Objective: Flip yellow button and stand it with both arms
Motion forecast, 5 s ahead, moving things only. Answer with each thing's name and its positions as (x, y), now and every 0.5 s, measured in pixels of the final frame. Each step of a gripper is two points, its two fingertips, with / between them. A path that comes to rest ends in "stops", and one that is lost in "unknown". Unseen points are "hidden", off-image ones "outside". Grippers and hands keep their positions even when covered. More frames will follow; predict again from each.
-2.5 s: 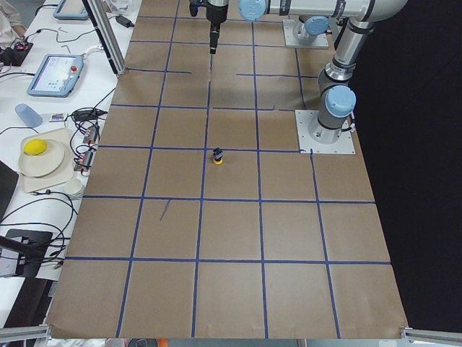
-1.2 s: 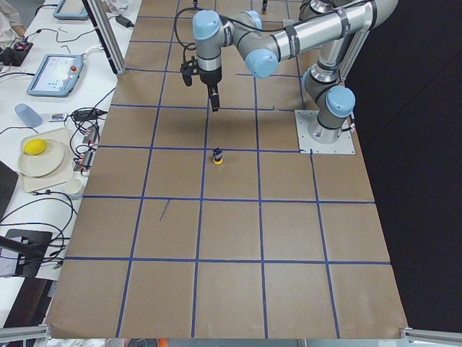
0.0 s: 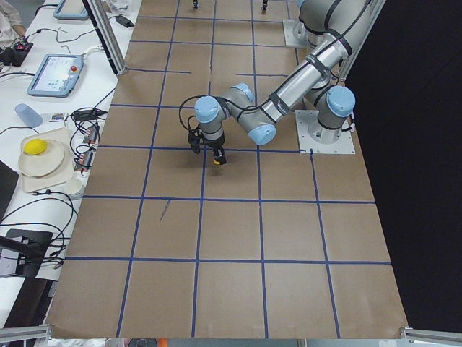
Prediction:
yellow button with black body: (218, 156) (219, 157) (217, 135) (214, 108) (212, 81) hidden hidden hidden hidden hidden hidden
robot gripper: (222, 163)/(219, 154) (221, 160)/(219, 155) (217, 136)/(216, 132) (211, 108)/(213, 106) (206, 80)/(210, 79) outside outside outside outside outside outside

